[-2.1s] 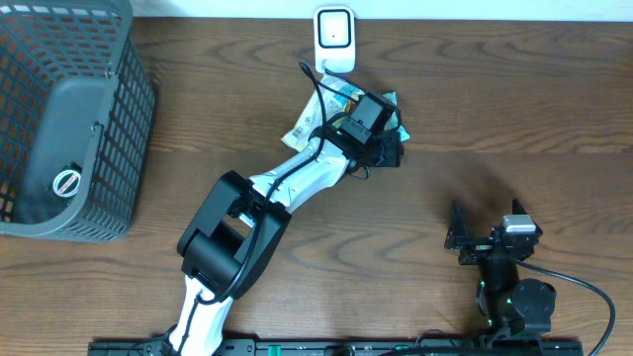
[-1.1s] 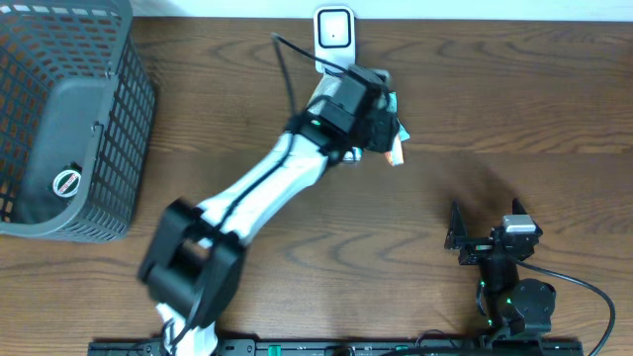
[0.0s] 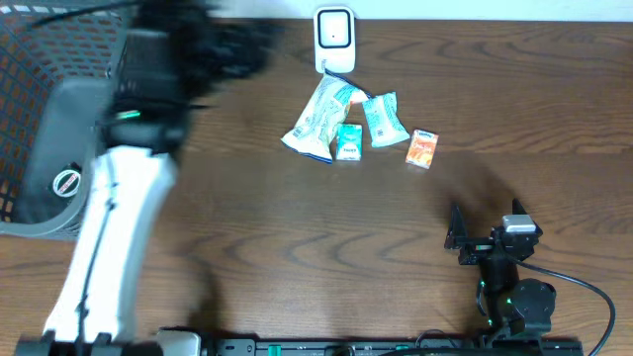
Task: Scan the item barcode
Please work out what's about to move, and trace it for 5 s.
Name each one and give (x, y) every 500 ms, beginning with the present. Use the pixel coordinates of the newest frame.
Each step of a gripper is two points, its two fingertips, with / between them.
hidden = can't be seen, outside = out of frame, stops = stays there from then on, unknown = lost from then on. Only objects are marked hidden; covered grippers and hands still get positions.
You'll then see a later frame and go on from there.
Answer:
dark green box with round white label: (66, 182) (66, 182) (66, 182) (66, 181) hidden hidden hidden hidden (387, 169) stops
robot's left gripper: (233, 21)/(264, 18) outside/(40, 62) (37, 165)/(76, 133) (61, 191)/(91, 158) (66, 181)/(83, 162) outside/(15, 69) (204, 10)/outside (369, 134)/(394, 133) (377, 165)/(404, 168) (351, 112)/(395, 112) (195, 142)/(254, 131)

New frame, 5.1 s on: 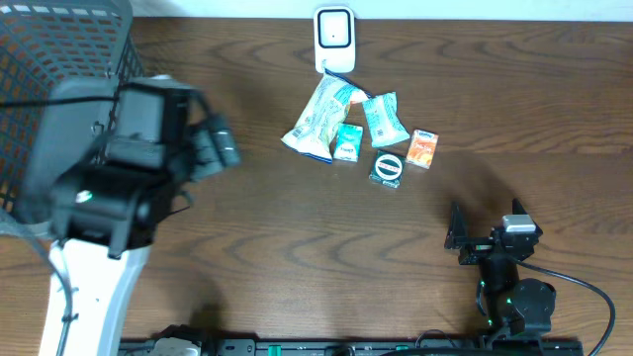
robot's left gripper: (163, 146)/(221, 127) (101, 167)/(156, 133) (108, 163)/(161, 132) stops
robot's right gripper: (454, 203)/(508, 200) (454, 203)/(508, 200) (454, 203)/(508, 200) (454, 203)/(508, 200) (454, 203)/(508, 200) (423, 222)/(443, 204) (497, 212)/(532, 182) (461, 101)/(517, 90) (407, 114)/(459, 102) (394, 127)/(442, 121) (417, 139)/(452, 150)

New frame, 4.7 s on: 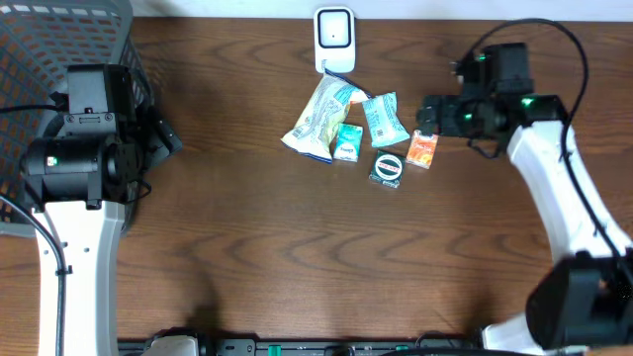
small orange pack: (422, 148) (422, 148) (422, 148) (422, 149) (421, 151) (421, 151) (420, 151) (413, 152) (390, 147) (361, 139) (348, 142)
robot's right gripper: (418, 118)/(463, 122) (421, 140)/(445, 151) (425, 149)/(434, 155) (427, 153)/(428, 154) (409, 144)/(436, 159) (422, 147)/(457, 163) (420, 146)/(435, 154) (415, 157)/(415, 157) (396, 135)/(396, 135) (358, 136)/(358, 136) (338, 143)/(338, 143)

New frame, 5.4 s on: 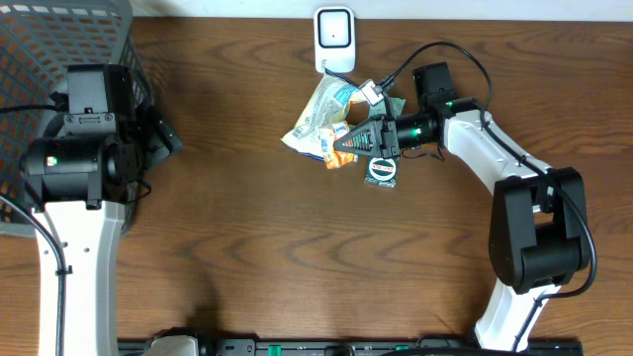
small orange pack: (337, 144) (337, 145) (337, 145) (338, 143) (339, 141) (358, 135) (372, 129) (380, 93) hidden hidden hidden
robot's right gripper: (336, 145)/(336, 145) (336, 146)/(336, 146) (336, 146)/(336, 146) (336, 145)/(336, 145) (338, 142)/(338, 142) (349, 150)/(349, 150) (373, 128)/(373, 128) (384, 99)/(384, 99) (361, 28)/(361, 28) (335, 15)/(335, 15) (366, 3)/(366, 3)

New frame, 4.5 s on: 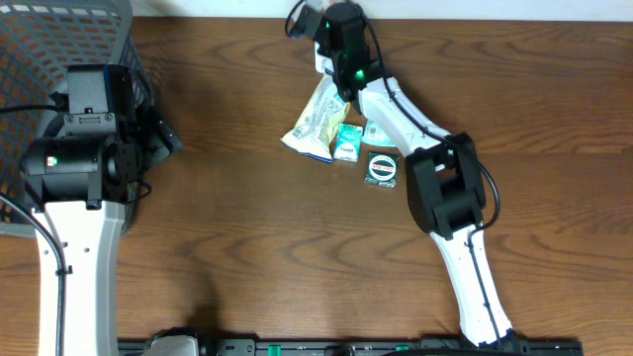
robot's right gripper: (335, 15)/(335, 15) (366, 3)/(366, 3) (537, 16)/(537, 16) (564, 57)/(566, 57) (547, 55)/(581, 58) (410, 79)/(436, 83) (340, 141)/(371, 138) (308, 158)/(351, 144) (327, 135)/(359, 127) (353, 119)/(378, 117) (381, 97)/(423, 99)

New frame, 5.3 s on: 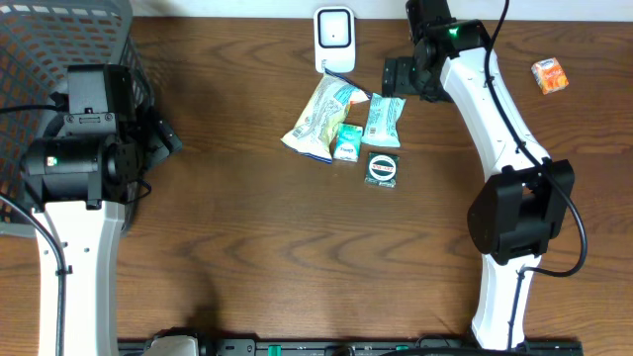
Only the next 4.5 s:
pale teal wipes packet: (383, 120) (383, 120) (383, 120) (383, 119) (386, 117) (385, 90) (373, 83) (369, 92) (365, 97) (356, 103)
robot's right gripper: (390, 86)/(436, 90) (388, 85)/(434, 87) (391, 92)/(424, 100) (374, 119)/(395, 125) (382, 124)/(382, 124) (391, 83)/(391, 83) (367, 95)/(367, 95) (367, 101)/(367, 101) (352, 111)/(352, 111) (354, 112)/(354, 112)

